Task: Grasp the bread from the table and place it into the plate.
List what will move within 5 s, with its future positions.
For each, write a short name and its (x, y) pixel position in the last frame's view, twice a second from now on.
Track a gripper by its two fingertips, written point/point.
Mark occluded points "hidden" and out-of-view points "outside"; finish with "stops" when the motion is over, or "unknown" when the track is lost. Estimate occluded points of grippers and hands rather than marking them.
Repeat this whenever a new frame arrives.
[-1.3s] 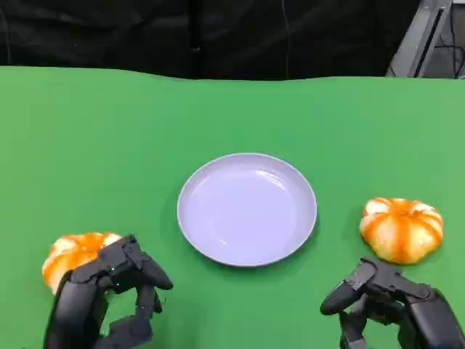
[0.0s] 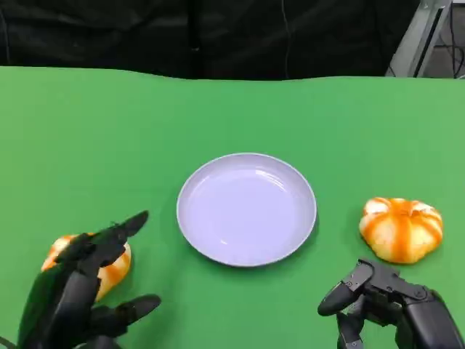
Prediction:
orange striped bread roll: (86, 268) (87, 267) (88, 266) (97, 256) (124, 228) (159, 195) (211, 184) (233, 197) (238, 206) (240, 213) (240, 213)
left gripper: (159, 300)/(147, 212) (143, 292)/(133, 222) (126, 284)/(118, 231) (126, 269)/(119, 230) (151, 241)/(148, 208) (179, 212)/(182, 175) (228, 203)/(233, 168) (237, 228)/(257, 170) (240, 235)/(262, 165) (242, 236)/(261, 158) (238, 234)/(251, 149)
right gripper: (341, 345)/(319, 312) (340, 345)/(318, 311) (339, 345)/(317, 311) (338, 344)/(316, 310) (337, 344)/(315, 310) (335, 343)/(314, 309) (332, 346)/(310, 312) (330, 347)/(307, 314) (329, 348)/(307, 314) (328, 347)/(306, 314) (325, 347)/(302, 313)

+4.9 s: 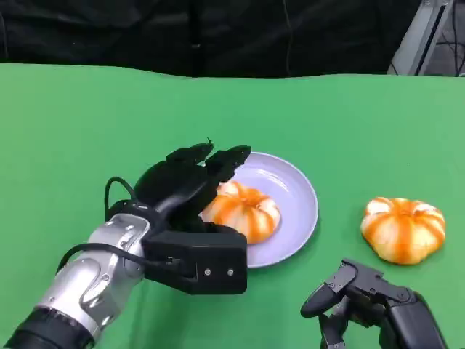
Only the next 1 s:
left gripper: (238, 234)/(251, 149) (235, 235)/(248, 148) (194, 278)/(207, 220)
right gripper: (325, 347)/(302, 313) (323, 346)/(301, 313) (336, 346)/(314, 312)

